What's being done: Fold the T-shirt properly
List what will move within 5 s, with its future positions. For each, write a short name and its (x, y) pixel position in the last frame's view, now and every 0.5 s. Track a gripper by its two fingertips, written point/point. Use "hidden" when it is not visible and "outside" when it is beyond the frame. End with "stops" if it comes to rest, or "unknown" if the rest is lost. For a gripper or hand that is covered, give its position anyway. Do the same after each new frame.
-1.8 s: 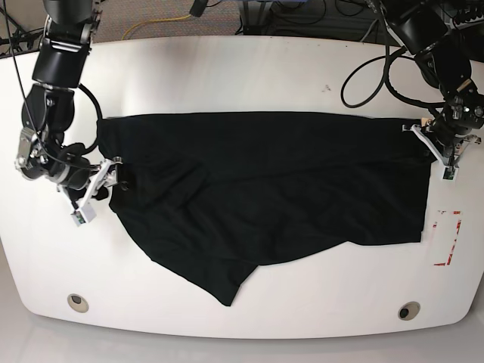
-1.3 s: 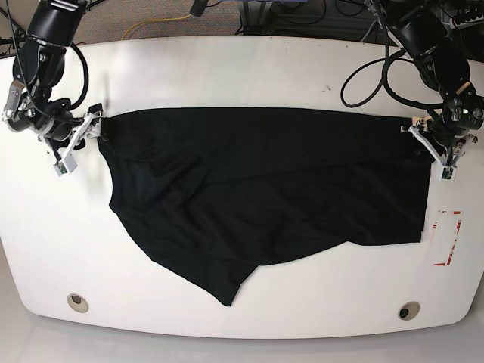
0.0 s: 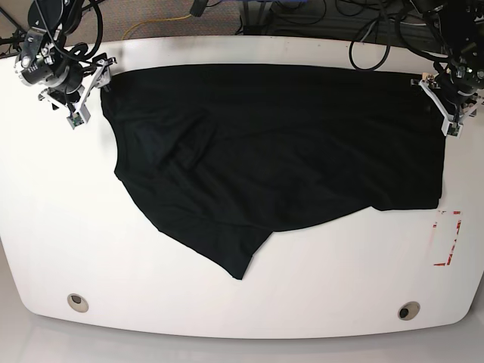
black T-shirt: (268, 149) (268, 149) (268, 149) (267, 153) (266, 160) (266, 160) (266, 160) (263, 149) (257, 130) stops
robot's left gripper: (447, 119)/(428, 114) (461, 152)/(438, 148) (442, 132)/(421, 127) (431, 111)/(416, 108) (425, 112)/(410, 109) (426, 128)/(410, 123) (420, 112)/(405, 109) (418, 106)/(403, 102) (424, 95)/(409, 90) (433, 135)/(408, 127) (437, 177)/(412, 172)
robot's right gripper: (111, 92)/(87, 102) (151, 120)/(122, 132) (169, 154)/(144, 164) (158, 160)/(157, 160) (149, 177)/(139, 180) (133, 162)/(110, 171) (115, 117)/(91, 124) (110, 104)/(108, 105) (98, 71)/(91, 73) (96, 106)/(66, 113) (111, 165)/(84, 168)

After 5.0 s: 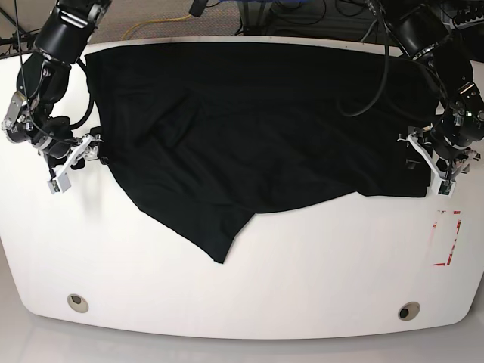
black T-shirt: (257, 130) (257, 130) (257, 130) (257, 130) (258, 130) (258, 131) (255, 134) (247, 135) (244, 117) (242, 106) (240, 95)
robot's left gripper: (437, 177)/(412, 172) (433, 186)/(409, 183) (435, 186)/(413, 186) (462, 189)/(437, 199) (446, 189)/(423, 200) (426, 196)/(420, 198) (426, 215)/(426, 215) (425, 198)/(424, 198) (425, 180)/(424, 180) (423, 166)/(422, 166) (424, 164)/(424, 164)
robot's right gripper: (111, 165)/(84, 168) (131, 202)/(105, 204) (162, 214)/(137, 216) (180, 215)/(172, 216) (177, 214)/(176, 214) (176, 218)/(175, 218) (164, 232)/(163, 233) (123, 213)/(122, 213) (120, 153)/(119, 153) (135, 109)/(134, 109) (117, 99)/(117, 99)

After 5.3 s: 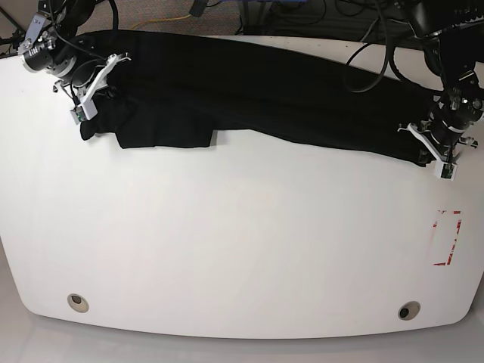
black T-shirt: (240, 95) (240, 93) (240, 92) (240, 103) (239, 122) stops
robot's left gripper: (426, 166)/(425, 166) (437, 145)/(411, 140) (433, 164)/(406, 159) (414, 130)/(397, 127) (412, 138)/(395, 136) (411, 138)/(395, 135) (411, 137)/(395, 135) (411, 138)/(395, 135) (408, 138)/(392, 136) (407, 142)/(391, 140) (407, 143)/(391, 141)
robot's right gripper: (118, 97)/(118, 97) (132, 83)/(101, 92) (151, 115)/(124, 126) (148, 119)/(138, 121) (139, 174)/(116, 181) (153, 197)/(132, 202) (154, 196)/(148, 197) (139, 205)/(139, 206) (121, 158)/(120, 158) (118, 119)/(117, 119) (113, 98)/(98, 103)

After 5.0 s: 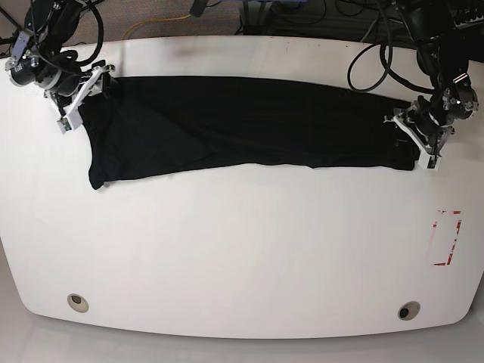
black T-shirt: (239, 126) (234, 125) (234, 125) (239, 123) (243, 121) (237, 122) (228, 123) (220, 125) (215, 126) (214, 126) (210, 126)
robot's left gripper: (407, 143)/(391, 141) (426, 156)/(403, 155) (436, 147)/(413, 150) (409, 146)/(392, 148) (412, 129)/(410, 129) (358, 150)/(356, 149) (301, 150)/(297, 148) (283, 161)/(278, 158) (264, 165)/(246, 148) (302, 177)/(283, 160) (310, 137)/(298, 127)
robot's right gripper: (113, 98)/(98, 103) (144, 129)/(125, 133) (155, 131)/(134, 135) (154, 131)/(134, 135) (147, 135)/(143, 136) (164, 134)/(159, 135) (165, 134)/(161, 135) (165, 134)/(161, 135) (165, 134)/(161, 135) (162, 138)/(158, 139) (164, 156)/(159, 158)

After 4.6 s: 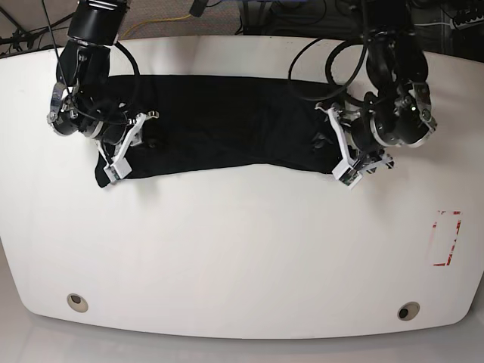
black T-shirt: (214, 126) (209, 127) (206, 127) (205, 128) (204, 129) (203, 130) (211, 137) (224, 148) (232, 152) stops
robot's left gripper: (326, 165)/(307, 149) (302, 139)/(291, 130) (326, 176)/(313, 166) (337, 142)/(325, 133) (333, 140)/(321, 132) (333, 140)/(321, 132) (314, 140)/(303, 133) (298, 145)/(286, 141) (298, 145)/(286, 140) (344, 164)/(332, 161) (388, 168)/(375, 164)
robot's right gripper: (161, 145)/(157, 146) (164, 156)/(159, 158) (132, 159)/(120, 161) (98, 149)/(81, 142) (136, 140)/(119, 137) (126, 137)/(123, 136) (138, 156)/(134, 158) (218, 154)/(214, 157) (266, 142)/(245, 163) (244, 135)/(219, 157) (277, 115)/(254, 139)

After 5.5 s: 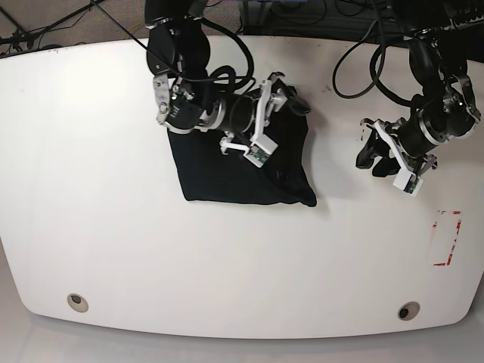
black T-shirt: (240, 150) (240, 150) (240, 150) (248, 153) (278, 159) (293, 160) (287, 157) (423, 162) (464, 147) stops
robot's left gripper: (376, 178)/(362, 171) (298, 164)/(286, 152) (276, 142)/(265, 129) (290, 154)/(280, 143) (318, 195)/(308, 184) (337, 208)/(324, 198) (313, 161)/(293, 147) (440, 169)/(419, 160) outside/(478, 159) (447, 198)/(423, 190) (388, 164)/(361, 159)
robot's right gripper: (305, 116)/(283, 141) (206, 175)/(189, 184) (210, 204)/(204, 207) (200, 179)/(194, 182) (232, 145)/(227, 150) (289, 132)/(283, 137) (239, 147)/(233, 151) (183, 151)/(177, 154) (179, 142)/(173, 146) (137, 168)/(130, 172) (134, 167)/(126, 170)

